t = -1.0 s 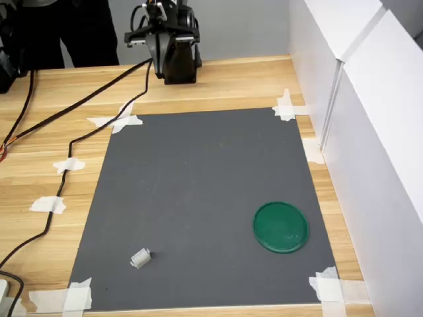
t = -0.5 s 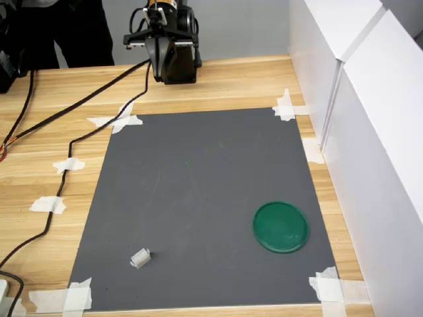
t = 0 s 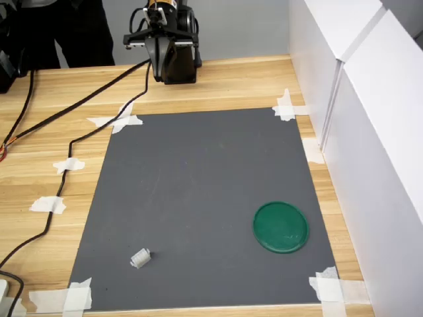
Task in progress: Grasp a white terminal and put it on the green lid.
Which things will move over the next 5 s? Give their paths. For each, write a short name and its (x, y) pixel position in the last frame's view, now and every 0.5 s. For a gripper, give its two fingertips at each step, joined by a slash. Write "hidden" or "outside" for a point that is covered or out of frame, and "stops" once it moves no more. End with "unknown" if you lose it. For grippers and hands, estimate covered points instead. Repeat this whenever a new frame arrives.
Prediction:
white terminal: (141, 258) (141, 258) (141, 258) (141, 258) (141, 258) (141, 258) (141, 258) (141, 258) (140, 257) (138, 254) (136, 250)
gripper: (160, 80)/(160, 80) (160, 83)/(160, 83) (158, 78)/(158, 78) (145, 47)/(145, 47) (149, 60)/(149, 60) (162, 92)/(141, 95) (169, 162)/(122, 172) (145, 233)/(97, 243) (159, 244)/(115, 256) (160, 252)/(117, 264) (152, 255)/(133, 261)

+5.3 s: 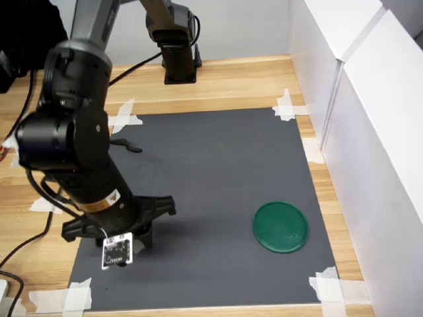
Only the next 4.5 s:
white terminal: (135, 248) (225, 211) (264, 203) (271, 212) (278, 222) (279, 225) stops
gripper: (150, 243)/(130, 248) (228, 205)/(208, 215) (278, 202)/(262, 213) (279, 215)/(263, 226) (289, 215)/(270, 229) (289, 213)/(266, 230) (302, 130)/(285, 139) (184, 67)/(184, 67) (155, 79)/(155, 79) (163, 82)/(163, 82)

